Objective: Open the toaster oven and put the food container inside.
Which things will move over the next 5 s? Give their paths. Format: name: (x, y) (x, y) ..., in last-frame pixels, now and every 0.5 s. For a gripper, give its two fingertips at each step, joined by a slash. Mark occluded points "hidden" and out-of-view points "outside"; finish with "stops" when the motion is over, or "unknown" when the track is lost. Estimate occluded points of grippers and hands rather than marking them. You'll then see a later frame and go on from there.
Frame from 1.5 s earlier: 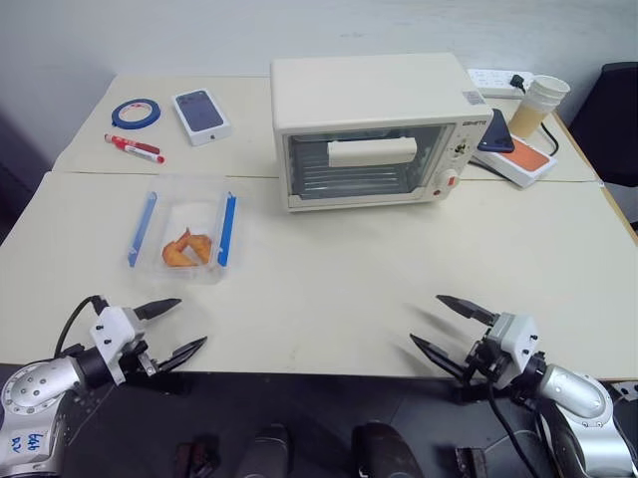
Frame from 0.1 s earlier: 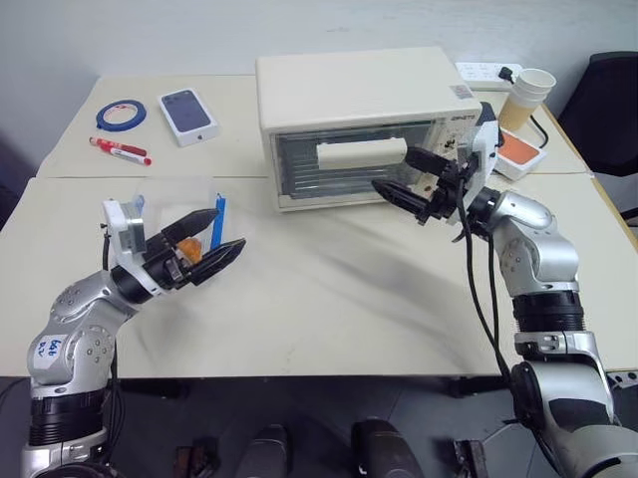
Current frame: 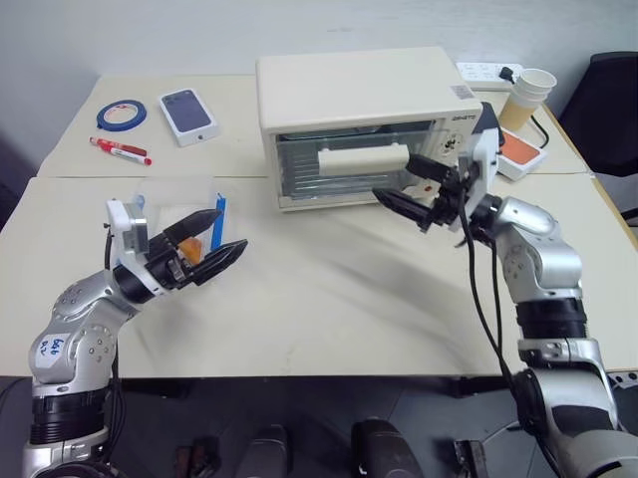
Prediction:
glass oven door with white handle: (353, 168) (353, 165) (353, 162) (359, 163) (355, 169) (359, 195) (362, 203) (369, 221) (365, 237) (361, 239) (369, 240)
clear plastic container with blue clips: (171, 233) (172, 233) (173, 232) (180, 229) (174, 231) (174, 231) (175, 231) (183, 228) (188, 227) (181, 229) (193, 226)
orange chicken wing: (175, 253) (176, 252) (177, 252) (183, 250) (178, 252) (178, 252) (180, 251) (186, 248) (190, 247) (184, 249) (195, 246)
left gripper: (221, 211)/(248, 241) (250, 198)/(264, 214) (278, 184)/(280, 187) (256, 192)/(268, 206) (247, 190)/(269, 215) (234, 164)/(247, 179) (291, 187)/(292, 190) (314, 218)/(315, 221) (323, 253)/(324, 256) (169, 236)/(194, 263) (48, 330)/(92, 335)
right gripper: (400, 158)/(372, 190) (400, 187)/(376, 223) (400, 216)/(380, 255) (407, 150)/(381, 185) (401, 161)/(373, 199) (400, 204)/(374, 247) (404, 216)/(377, 258) (428, 248)/(402, 288) (468, 274)/(438, 311) (407, 233)/(380, 283) (377, 246)/(361, 306)

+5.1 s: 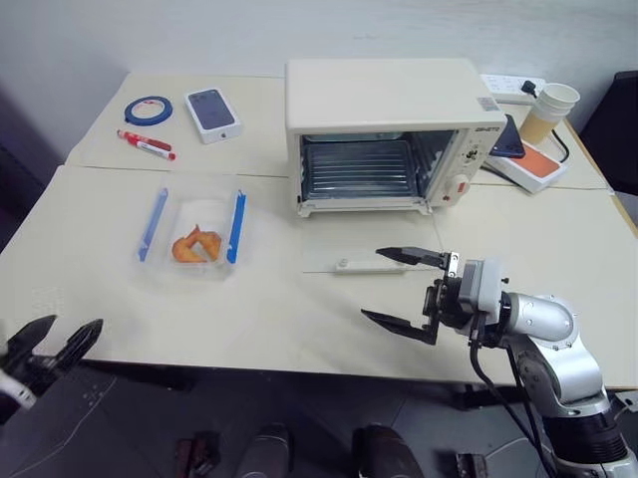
glass oven door with white handle: (371, 240) (367, 240) (363, 239) (360, 239) (359, 239) (358, 239) (365, 238) (362, 238) (369, 238) (365, 238) (361, 238)
clear plastic container with blue clips: (194, 226) (189, 227) (184, 229) (181, 232) (176, 240) (172, 249) (265, 239) (340, 224) (373, 213) (359, 220) (356, 219)
orange chicken wing: (196, 246) (192, 247) (187, 248) (181, 250) (169, 254) (156, 258) (236, 244) (304, 227) (334, 223) (318, 226) (316, 226)
left gripper: (56, 316)/(103, 320) (113, 287)/(141, 293) (170, 258)/(180, 267) (189, 250)/(189, 259) (161, 257)/(160, 263) (132, 263)/(131, 267) (217, 231)/(216, 237) (292, 224)/(291, 228) (318, 211)/(317, 217) (279, 195)/(287, 209) (245, 198)/(260, 216)
right gripper: (376, 251)/(361, 311) (377, 259)/(363, 318) (378, 268)/(366, 326) (380, 270)/(367, 326) (382, 269)/(368, 325) (384, 269)/(369, 324) (423, 267)/(403, 317) (435, 276)/(406, 324) (438, 275)/(405, 321) (440, 279)/(409, 327) (434, 282)/(410, 326)

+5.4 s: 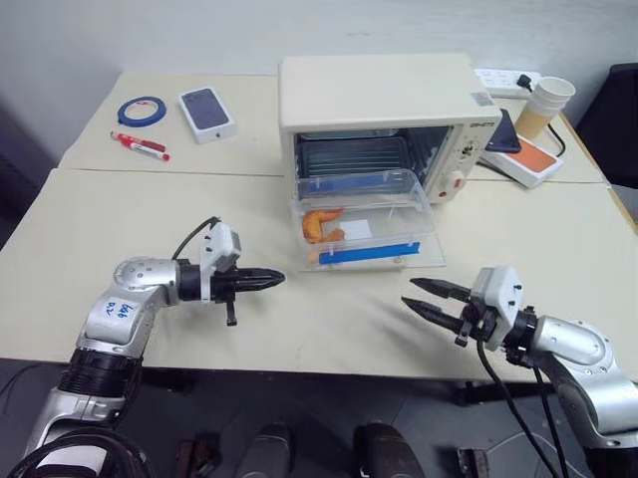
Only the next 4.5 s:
glass oven door with white handle: (368, 238) (365, 238) (366, 237) (362, 237) (358, 237) (357, 235) (357, 232) (358, 211) (356, 164) (352, 164)
clear plastic container with blue clips: (363, 219) (363, 211) (367, 184) (359, 157) (354, 157) (352, 158) (349, 160) stops
orange chicken wing: (322, 225) (323, 216) (331, 192) (324, 163) (320, 159) (319, 160) (318, 160) (316, 159) (313, 155) (310, 155)
left gripper: (285, 276)/(285, 279) (322, 251)/(322, 255) (325, 222)/(325, 226) (315, 187)/(316, 191) (318, 186)/(319, 190) (290, 212)/(291, 216) (263, 238)/(263, 242) (248, 250)/(248, 253) (251, 243)/(251, 246) (230, 264)/(230, 267)
right gripper: (410, 280)/(401, 298) (398, 258)/(397, 261) (404, 223)/(403, 226) (401, 177)/(400, 181) (398, 174)/(397, 178) (405, 203)/(404, 207) (412, 232)/(411, 236) (423, 216)/(422, 219) (421, 173)/(418, 180) (432, 262)/(421, 289)

